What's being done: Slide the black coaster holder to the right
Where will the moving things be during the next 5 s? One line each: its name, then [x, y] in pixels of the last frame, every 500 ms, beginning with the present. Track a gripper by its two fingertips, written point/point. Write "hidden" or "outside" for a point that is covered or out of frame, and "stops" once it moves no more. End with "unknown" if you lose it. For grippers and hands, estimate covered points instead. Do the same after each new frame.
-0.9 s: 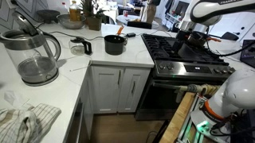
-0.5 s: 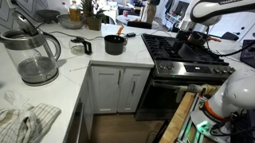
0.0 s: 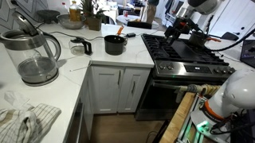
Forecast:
black wire coaster holder: [122, 40] [122, 40] [122, 40] [122, 40] [122, 40] [122, 40] [122, 40] [122, 40] [122, 40] [124, 39] [128, 40]
gripper: [170, 45]/[164, 43] [161, 36]/[152, 31] [149, 35]/[141, 30] [148, 34]/[139, 29] [140, 37]/[132, 32] [135, 40]/[128, 35] [131, 40]/[127, 37] [130, 40]/[126, 37] [128, 40]/[127, 40] [131, 41]/[130, 41] [134, 43]/[133, 42]

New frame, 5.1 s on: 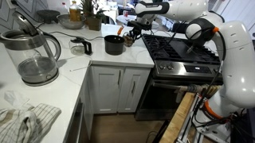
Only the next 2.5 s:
black wire coaster holder: [128, 40] [134, 44] [139, 47] [141, 48] stops
gripper: [134, 43]/[133, 43] [141, 45]/[140, 45] [148, 49]/[147, 49] [149, 49]/[149, 49] [150, 49]/[147, 48] [153, 45]/[144, 44]

